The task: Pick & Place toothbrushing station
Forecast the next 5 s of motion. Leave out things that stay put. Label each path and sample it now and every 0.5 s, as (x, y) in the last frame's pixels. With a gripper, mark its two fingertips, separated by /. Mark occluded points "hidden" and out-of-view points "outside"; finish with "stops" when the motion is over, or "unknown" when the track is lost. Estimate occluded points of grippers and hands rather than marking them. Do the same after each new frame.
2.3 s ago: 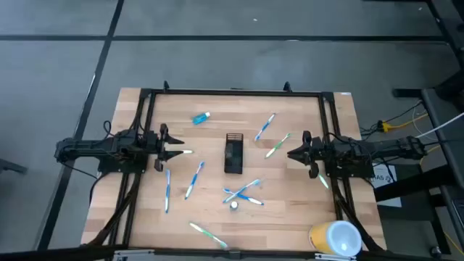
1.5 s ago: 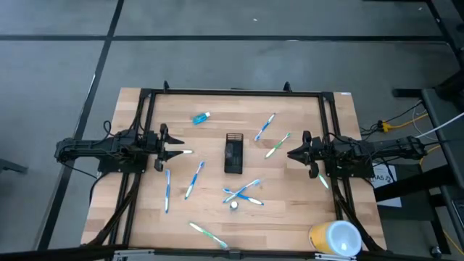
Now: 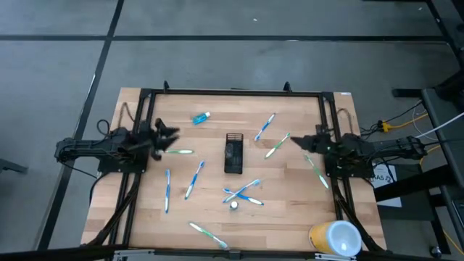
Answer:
robot's left gripper: (181, 129)/(181, 136) (155, 115)/(149, 121) (154, 86)/(155, 93) (162, 75)/(169, 80) (166, 86)/(172, 92) (171, 109)/(175, 115) (184, 144)/(186, 151) (205, 172)/(204, 185) (220, 179)/(222, 191) (231, 201)/(233, 213) (233, 197)/(237, 208)
robot's right gripper: (292, 136)/(291, 136) (309, 131)/(307, 130) (303, 108)/(304, 106) (299, 129)/(302, 129) (273, 143)/(277, 143) (268, 186)/(270, 184) (255, 206)/(256, 203) (254, 218)/(253, 214) (277, 213)/(276, 207) (291, 222)/(290, 216) (296, 219)/(294, 213)

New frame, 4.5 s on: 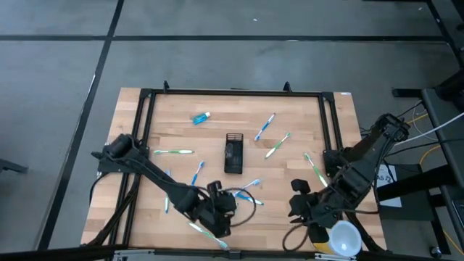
robot's left gripper: (231, 201)/(233, 213) (233, 197)/(237, 208) (232, 198)/(236, 210) (232, 196)/(236, 207) (234, 201)/(236, 208) (236, 203)/(238, 208) (227, 187)/(230, 191) (225, 158)/(229, 162) (218, 144)/(222, 145) (221, 144)/(225, 144) (224, 144)/(228, 145)
robot's right gripper: (291, 222)/(290, 216) (296, 219)/(294, 213) (296, 219)/(295, 213) (297, 220)/(296, 214) (297, 220)/(295, 214) (298, 222)/(297, 215) (296, 211)/(295, 205) (294, 204)/(294, 198) (293, 201)/(293, 195) stops

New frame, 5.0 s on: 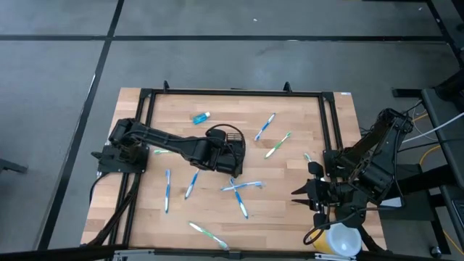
blue mouthwash bottle: (201, 118) (201, 118) (201, 118) (201, 118) (201, 118) (201, 118) (201, 118) (201, 118) (201, 118) (200, 118) (215, 119)
robot's left gripper: (224, 144)/(228, 145) (224, 143)/(228, 144) (226, 145)/(231, 146) (224, 144)/(234, 148) (197, 118)/(206, 121) (194, 115)/(199, 122) (195, 114)/(197, 121) (205, 110)/(208, 117) (206, 112)/(208, 118) (206, 114)/(207, 118) (219, 104)/(220, 107)
robot's right gripper: (292, 200)/(292, 194) (292, 200)/(292, 193) (292, 200)/(292, 194) (292, 200)/(292, 194) (292, 199)/(292, 193) (292, 191)/(293, 185) (289, 174)/(290, 169) (286, 168)/(288, 163) stops

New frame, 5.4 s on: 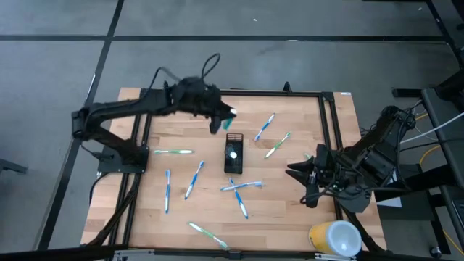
blue mouthwash bottle: (229, 120) (236, 138) (237, 144) (236, 147) (234, 153) (234, 161) stops
blue and white toothbrush: (194, 181) (194, 181) (194, 181) (194, 181) (194, 181) (194, 181) (194, 181) (194, 181) (194, 179) (196, 171) (204, 154)
robot's left gripper: (234, 110)/(235, 114) (239, 129)/(240, 133) (241, 134)/(242, 137) (238, 140)/(239, 144) (236, 139)/(238, 144) (237, 140)/(238, 144) (219, 130)/(221, 133) (190, 159)/(191, 161) (197, 167)/(202, 172) (204, 163)/(206, 164) (213, 147)/(213, 147)

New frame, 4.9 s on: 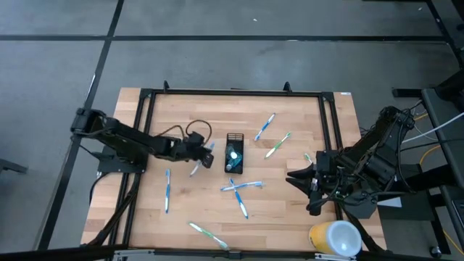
blue and white toothbrush: (202, 159) (204, 145) (200, 141) (197, 138) (197, 138) (197, 138) (195, 138) (219, 129) (230, 123) (235, 123) (239, 129)
robot's left gripper: (211, 151)/(211, 151) (222, 129)/(222, 129) (200, 126)/(203, 126) (184, 120)/(191, 119) (190, 127)/(197, 126) (190, 122)/(195, 121) (191, 125)/(193, 125) (224, 112)/(225, 112) (229, 104)/(230, 104) (234, 108)/(234, 108) (240, 115)/(240, 115)

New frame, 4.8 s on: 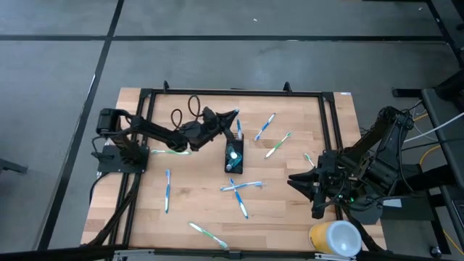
blue and white toothbrush: (239, 126) (240, 133) stops
robot's left gripper: (237, 112)/(237, 112) (242, 120)/(242, 121) (237, 116)/(242, 122) (188, 102)/(197, 105) (207, 121)/(210, 128) (197, 129)/(199, 136) (177, 154)/(177, 158) (176, 151)/(177, 155) (180, 153)/(180, 158) (185, 150)/(185, 155) (184, 152)/(184, 156)

